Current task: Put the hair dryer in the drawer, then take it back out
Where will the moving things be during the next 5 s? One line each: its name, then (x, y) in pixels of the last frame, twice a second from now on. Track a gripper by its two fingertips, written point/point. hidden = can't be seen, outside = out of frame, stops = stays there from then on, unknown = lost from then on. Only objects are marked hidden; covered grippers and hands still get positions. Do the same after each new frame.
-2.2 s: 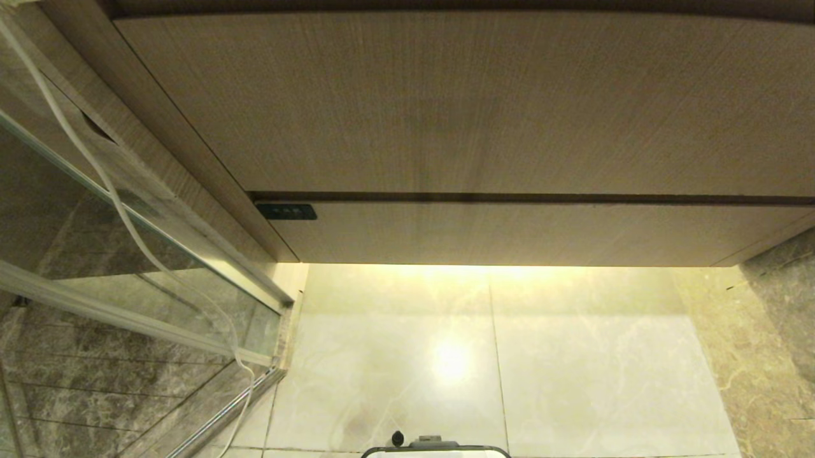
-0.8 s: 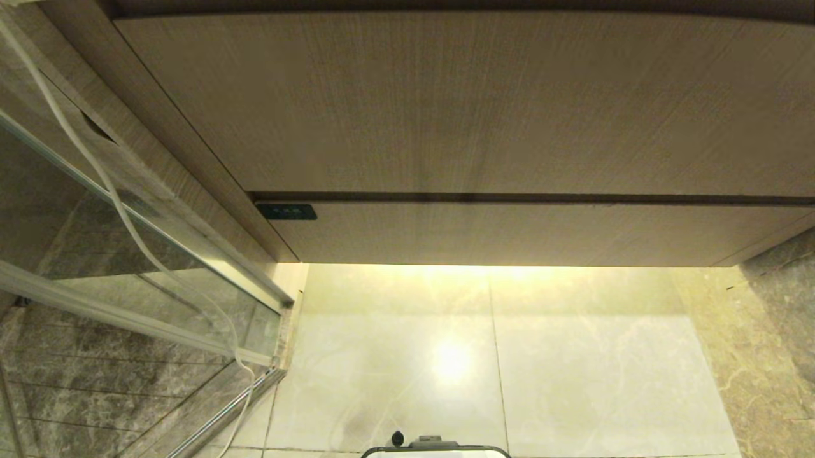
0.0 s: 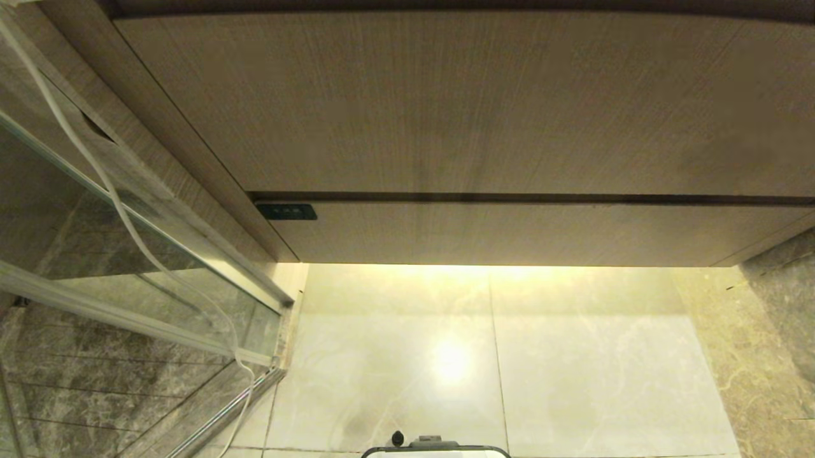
robot's right gripper: outside outside (674, 327)/(680, 316) (588, 311)/(599, 272) (590, 293)/(596, 239) (593, 275)/(604, 217) (590, 271)/(600, 213) (606, 262)/(617, 203) (613, 265)/(622, 206) (617, 275)/(624, 216) (615, 273)/(624, 213)

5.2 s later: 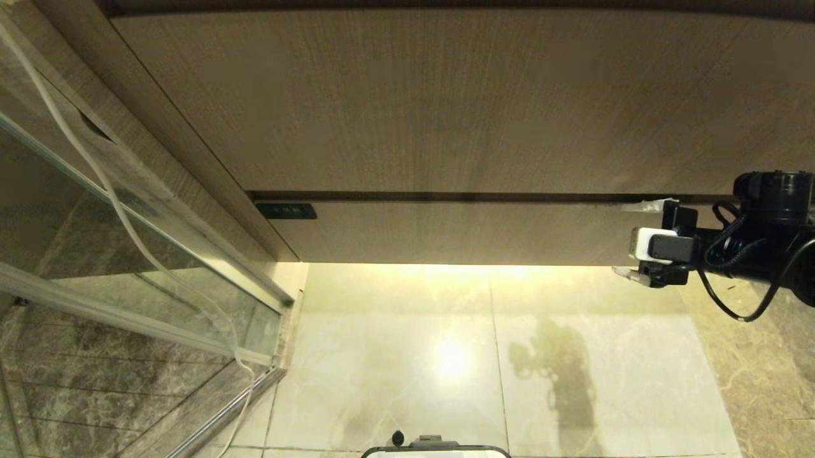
wooden drawer: (522, 233) (522, 232) (522, 231) (522, 234) (520, 251) (520, 262) (520, 251) (520, 247) (520, 247) (520, 253) (520, 258)
robot's right gripper: (612, 270)/(621, 210) (609, 261)/(618, 203) (596, 254)/(606, 200) (596, 270)/(606, 218) (611, 296)/(618, 242) (616, 304)/(624, 248) (659, 301)/(674, 238) (689, 302)/(716, 232) (690, 315)/(715, 242) (688, 308)/(727, 247) (717, 298)/(755, 269)

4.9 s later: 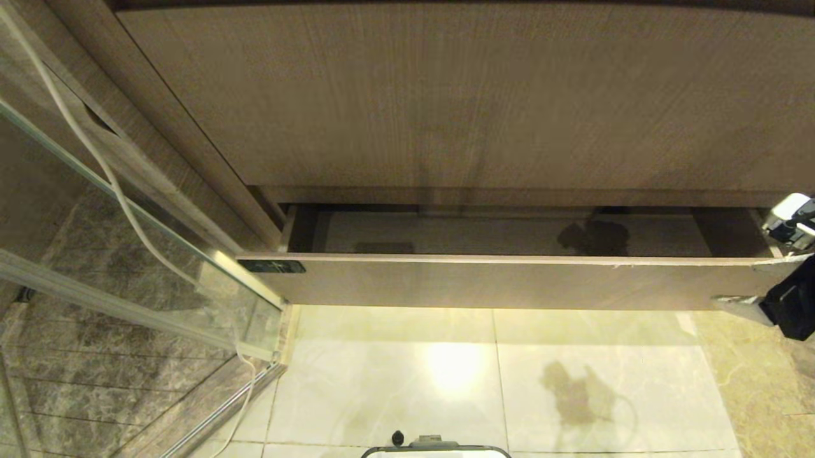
wooden drawer: (520, 257) (520, 267) (522, 281) (524, 301) (526, 321) (527, 332) (525, 333) (524, 338) (552, 354) (563, 364) (551, 362)
white hair dryer: hidden hidden hidden hidden hidden hidden hidden (579, 3) (661, 33) (746, 75) (717, 79)
robot's right gripper: (712, 301)/(754, 267) (755, 297)/(757, 297) outside outside outside stops

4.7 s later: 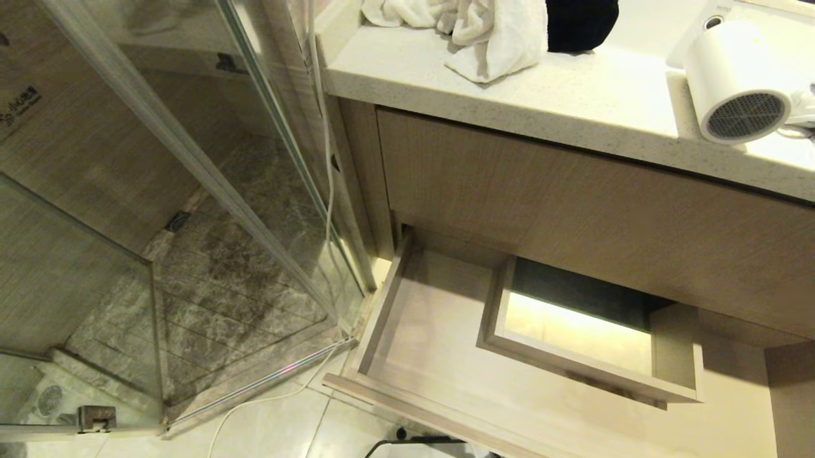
wooden drawer: (563, 366) (545, 360) (527, 354) (524, 354) (516, 360) (514, 363) (512, 364) (511, 365) (511, 368) (512, 387) (518, 412)
white hair dryer: (769, 89) (692, 74) (614, 59) (598, 70) (573, 121) (557, 147) (550, 163) (544, 174) (545, 178) (557, 209) (571, 251)

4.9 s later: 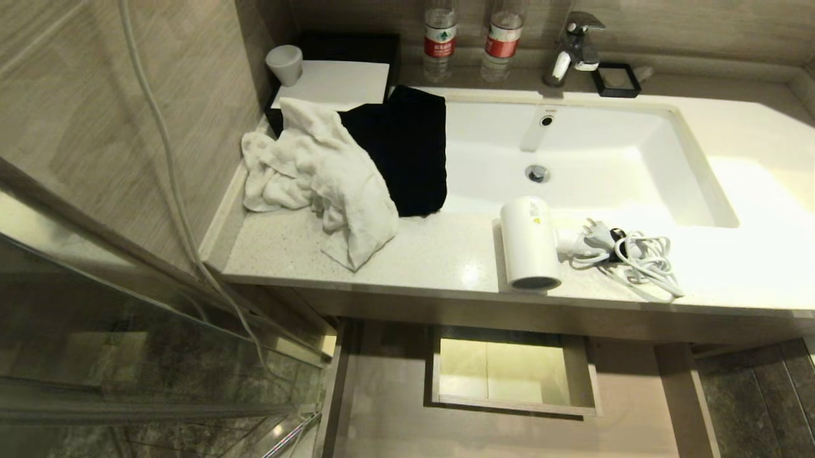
wooden drawer: (517, 410) (522, 429) stops
white hair dryer: (569, 247) (581, 281) stops
robot's right gripper: outside outside outside outside outside (710, 384)/(730, 342) (670, 364)/(667, 300) (668, 338)/(658, 262) (658, 338)/(638, 255) (633, 316)/(614, 240) (616, 301)/(598, 231)

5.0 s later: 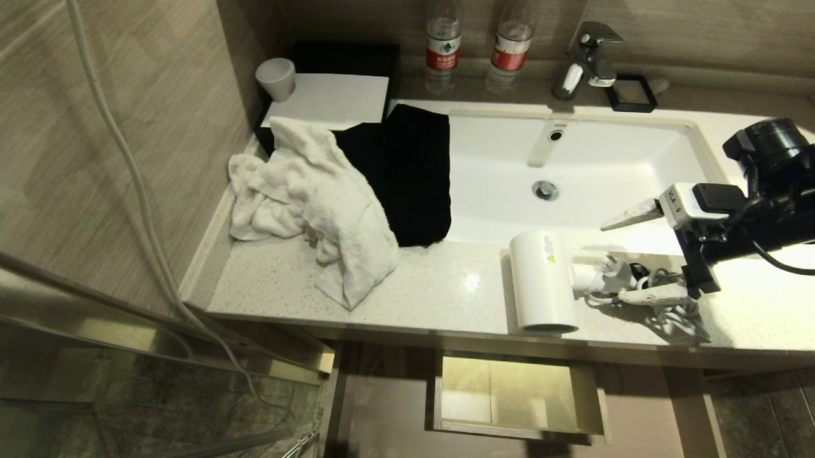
white hair dryer: (582, 284) (582, 284) (582, 284) (582, 284) (582, 283) (580, 279) (587, 288) (593, 271) (604, 276) (621, 293) (633, 304)
robot's right gripper: (616, 301)/(598, 231) (619, 309)/(595, 238) (631, 333)/(603, 260) (626, 331)/(598, 261) (612, 323)/(588, 257) (604, 315)/(586, 266) (601, 303)/(591, 270) (603, 287)/(598, 256) (615, 294)/(609, 261) (631, 309)/(623, 273) (650, 324)/(640, 283)

